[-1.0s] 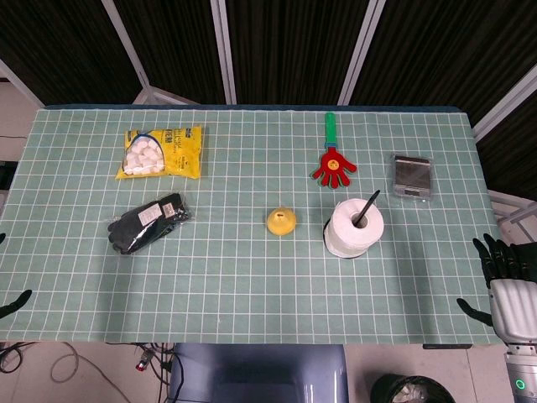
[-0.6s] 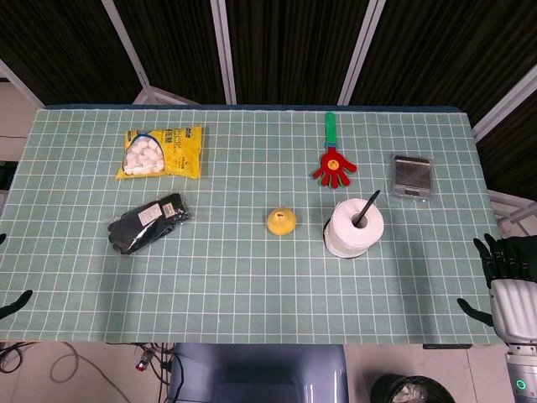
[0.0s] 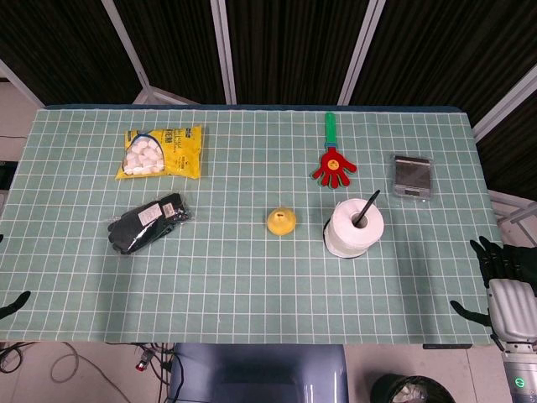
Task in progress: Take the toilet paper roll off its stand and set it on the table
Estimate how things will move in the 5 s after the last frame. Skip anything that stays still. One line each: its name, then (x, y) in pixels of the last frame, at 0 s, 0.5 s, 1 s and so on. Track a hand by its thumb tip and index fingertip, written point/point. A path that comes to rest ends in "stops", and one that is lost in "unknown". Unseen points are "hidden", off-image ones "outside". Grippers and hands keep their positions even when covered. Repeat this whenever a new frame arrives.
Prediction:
white toilet paper roll: (353, 228) (353, 228) (353, 228) (353, 228) (352, 227) (352, 227) (350, 224) (352, 222) (359, 213) (394, 185) (469, 155)
black wire roll stand: (352, 225) (352, 225) (352, 225) (352, 225) (352, 225) (352, 225) (350, 222) (351, 220) (352, 217) (370, 213) (373, 214)
left robot hand: (29, 292)/(2, 236) (31, 293)/(6, 236) (33, 293)/(9, 236) (36, 293)/(11, 237) (36, 293)/(12, 237) (36, 293)/(13, 237) (36, 293)/(13, 237) (36, 293)/(13, 237) (37, 294)/(14, 237) stops
right robot hand: (451, 302)/(471, 241) (415, 283)/(441, 226) (380, 264)/(406, 216) (366, 254)/(394, 210) (358, 248)/(388, 205) (347, 256)/(374, 210) (342, 243)/(368, 198) (343, 240)/(369, 197) (352, 233)/(381, 194) (388, 211)/(421, 160) (459, 186)/(498, 126)

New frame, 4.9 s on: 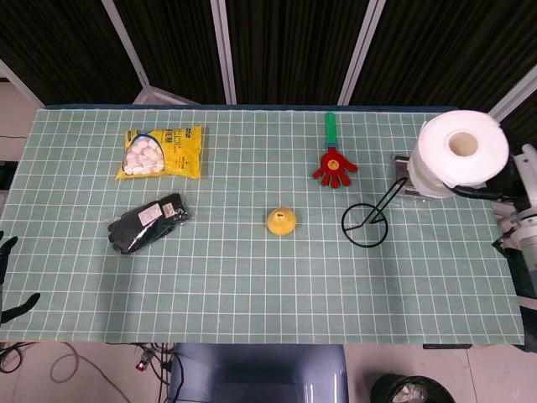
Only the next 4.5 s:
white toilet paper roll: (457, 154) (516, 156) (459, 233) (383, 268) (354, 259) (364, 271) (362, 278) stops
right robot hand: (448, 187)/(488, 126) (501, 183)/(535, 126) (454, 259)/(488, 207) (385, 296)/(407, 242) (357, 286)/(375, 236) (368, 296)/(380, 245) (362, 302)/(372, 245) (408, 305)/(419, 239) (450, 294)/(471, 227) (464, 297)/(480, 235)

